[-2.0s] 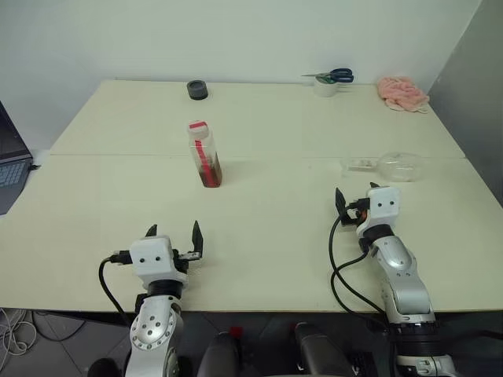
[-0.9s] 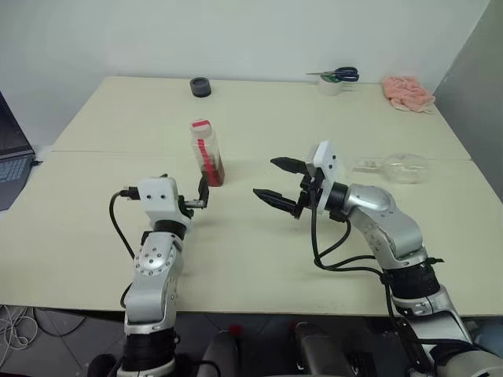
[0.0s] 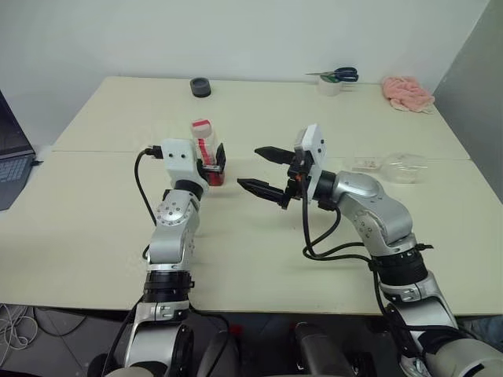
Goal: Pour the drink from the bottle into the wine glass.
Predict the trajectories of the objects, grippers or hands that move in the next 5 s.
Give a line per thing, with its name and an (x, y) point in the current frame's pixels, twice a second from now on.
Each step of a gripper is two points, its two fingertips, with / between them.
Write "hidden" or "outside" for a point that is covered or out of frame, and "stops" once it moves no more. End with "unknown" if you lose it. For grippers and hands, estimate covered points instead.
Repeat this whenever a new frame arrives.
clear bottle with red stripe: (208, 154) (208, 154) (208, 154) (211, 153) (230, 164) (253, 174) (254, 174) (276, 196) (284, 205) (288, 191) (290, 188)
white cap with red stripe: (201, 126) (201, 126) (201, 126) (207, 126) (226, 136) (255, 146) (256, 146) (280, 167) (289, 178) (296, 163) (296, 163)
left gripper: (184, 144)/(222, 142) (189, 140)/(226, 138) (193, 133)/(229, 131) (199, 134)/(222, 131) (220, 143)/(244, 147) (248, 159)/(270, 172) (248, 159)/(270, 171) (281, 169)/(298, 188) (289, 177)/(307, 196) (288, 167)/(307, 188) (289, 164)/(309, 185)
right gripper: (237, 180)/(254, 151) (233, 174)/(253, 146) (234, 178)/(254, 151) (234, 178)/(254, 151) (241, 143)/(267, 122) (234, 147)/(259, 130) (240, 146)/(256, 137) (266, 174)/(271, 156) (266, 203)/(265, 170) (264, 153)/(293, 130) (284, 156)/(321, 143)

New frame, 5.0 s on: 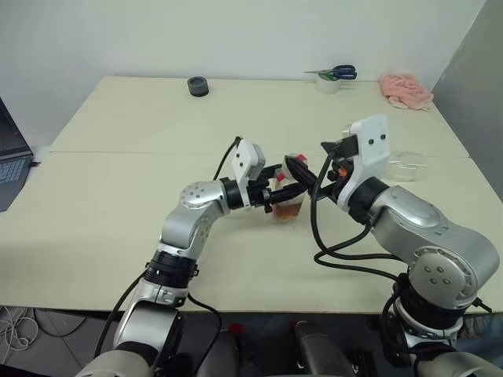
clear bottle with red stripe: (290, 188) (290, 185) (291, 185) (304, 204) (301, 202) (297, 187) (297, 186) (295, 187) (300, 186) (305, 190) (296, 186)
white cap with red stripe: (296, 163) (296, 159) (297, 159) (313, 180) (308, 177) (304, 160) (304, 161) (302, 161) (307, 160) (314, 164) (304, 162)
left gripper: (289, 164)/(309, 185) (288, 160)/(310, 181) (289, 161)/(310, 181) (309, 182)/(327, 205) (303, 178)/(321, 202) (297, 162)/(318, 184) (297, 162)/(318, 183) (295, 163)/(317, 185) (300, 162)/(321, 183) (309, 165)/(328, 188) (297, 163)/(318, 184)
right gripper: (284, 156)/(321, 143) (275, 167)/(310, 151) (281, 162)/(303, 152) (299, 193)/(309, 170) (293, 199)/(308, 167) (279, 171)/(308, 147) (282, 163)/(316, 144) (279, 155)/(314, 144) (288, 161)/(308, 151) (302, 177)/(306, 155) (305, 181)/(310, 150)

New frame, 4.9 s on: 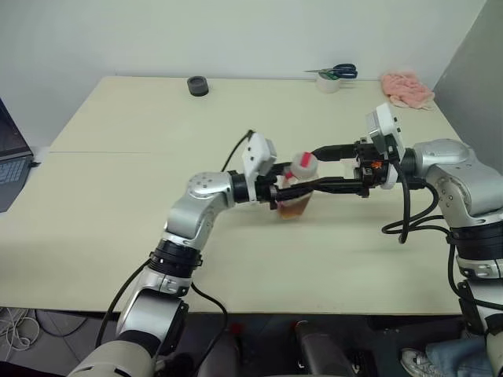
white cap with red stripe: (305, 163) (299, 157) (299, 156) (301, 157) (301, 156) (300, 157) (298, 158) stops
left gripper: (299, 163)/(318, 185) (293, 159)/(314, 180) (293, 159)/(315, 179) (294, 159)/(316, 180) (294, 159)/(316, 180) (293, 159)/(315, 180) (292, 159)/(313, 180) stops
right gripper: (305, 185)/(309, 154) (306, 165)/(317, 132) (283, 152)/(308, 124) (271, 150)/(299, 126) (273, 150)/(305, 129) (281, 156)/(312, 133) (289, 163)/(318, 137) (286, 160)/(315, 136) (280, 154)/(312, 135) (282, 162)/(312, 142) (275, 161)/(304, 141)

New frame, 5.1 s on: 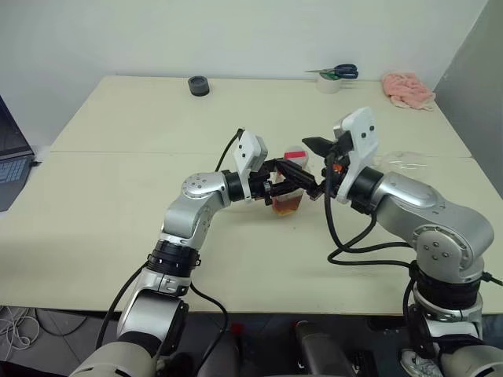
clear bottle with red stripe: (290, 183) (289, 183) (290, 183) (292, 183) (271, 164) (231, 143) (205, 146) (180, 148) (168, 150) (164, 152) (161, 153)
white cap with red stripe: (296, 156) (295, 155) (331, 114) (403, 217) (403, 216) (402, 215) (406, 217) (410, 219) (410, 218) (404, 215) (402, 214)
left gripper: (289, 158)/(310, 178) (288, 157)/(310, 177) (289, 157)/(311, 178) (291, 157)/(313, 177) (267, 139)/(291, 154) (222, 122)/(248, 130) (191, 131)/(220, 136) (161, 140)/(192, 142) (176, 164)/(205, 171) (241, 177)/(263, 198) (267, 182)/(287, 206)
right gripper: (273, 160)/(302, 140) (280, 156)/(296, 144) (314, 114)/(334, 102) (387, 211)/(407, 207) (346, 188)/(372, 174) (284, 183)/(310, 159) (265, 179)/(289, 155) (245, 174)/(268, 151) (274, 168)/(297, 154) (335, 165)/(361, 175) (363, 157)/(386, 174)

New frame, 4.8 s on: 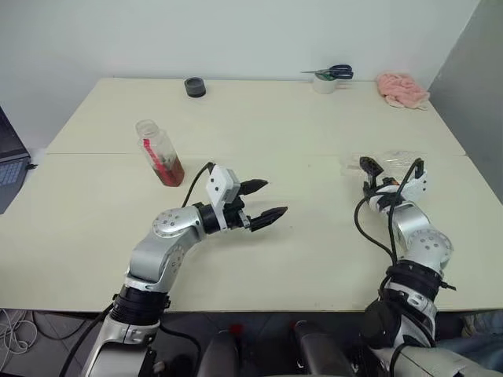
clear wine glass: (385, 166) (383, 165) (380, 161) (315, 149) (270, 151) (277, 155) stops
left gripper: (269, 182)/(288, 207) (264, 180)/(285, 204) (258, 179)/(280, 201) (228, 184)/(252, 202) (202, 188)/(229, 202) (196, 188)/(224, 202) (172, 200)/(200, 206) (138, 174)/(171, 183) (138, 155)/(173, 160) (140, 144)/(174, 148) (147, 138)/(181, 140)
right gripper: (362, 158)/(386, 178) (365, 156)/(386, 169) (366, 152)/(384, 155) (305, 153)/(318, 150) (265, 161)/(277, 159) (265, 181)/(279, 173) (260, 194)/(281, 173) (310, 157)/(323, 119) (266, 134)/(278, 93) (243, 118)/(260, 78) (240, 117)/(260, 80)

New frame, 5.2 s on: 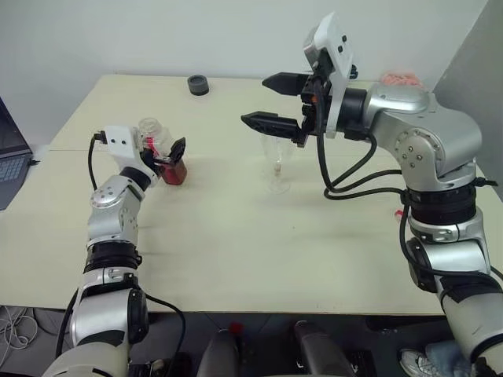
clear bottle with red stripe: (164, 152) (190, 137) (251, 93) (239, 100) (244, 97) (250, 92) (246, 85) (243, 81) (240, 78) (240, 78) (234, 81)
white cap with red stripe: (404, 217) (417, 224) hidden hidden hidden hidden hidden hidden hidden hidden hidden
clear wine glass: (278, 153) (292, 154) (279, 152) stops
left gripper: (151, 136)/(185, 137) (176, 121)/(203, 124) (251, 78)/(277, 93) (256, 78)/(262, 104) (265, 82)/(260, 109) (274, 82)/(265, 109) (270, 76)/(259, 102) (268, 71)/(255, 97) (266, 68)/(252, 93) (266, 68)/(252, 93) (251, 60)/(256, 88)
right gripper: (240, 118)/(262, 82) (306, 111)/(332, 74) (307, 181)/(335, 155) (312, 175)/(340, 152) (313, 173)/(342, 151) (314, 172)/(343, 150) (311, 174)/(340, 152) (310, 170)/(340, 148) (308, 171)/(337, 148) (305, 172)/(333, 149) (303, 165)/(330, 141)

